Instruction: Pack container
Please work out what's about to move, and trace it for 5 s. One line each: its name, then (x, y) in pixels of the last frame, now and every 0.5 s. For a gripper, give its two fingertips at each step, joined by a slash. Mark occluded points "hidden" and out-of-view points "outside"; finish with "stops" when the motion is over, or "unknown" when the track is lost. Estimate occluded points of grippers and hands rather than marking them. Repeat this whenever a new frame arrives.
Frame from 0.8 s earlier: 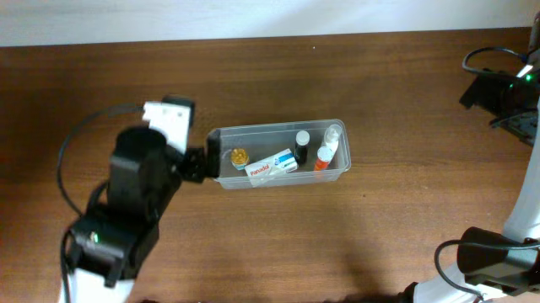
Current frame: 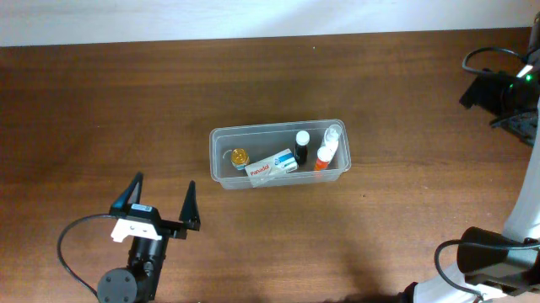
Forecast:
robot's left gripper: (142, 173)/(191, 181) (145, 184)/(191, 190) (150, 191)/(194, 195) stops
robot's right gripper: (469, 107)/(516, 135) (469, 107)/(516, 135) (469, 107)/(516, 135) (469, 107)/(516, 135) (472, 107)/(520, 135) (448, 81)/(506, 102) (425, 122)/(482, 132) (400, 165)/(449, 166) (387, 175)/(431, 175) (377, 182)/(418, 181) (375, 183)/(416, 183)

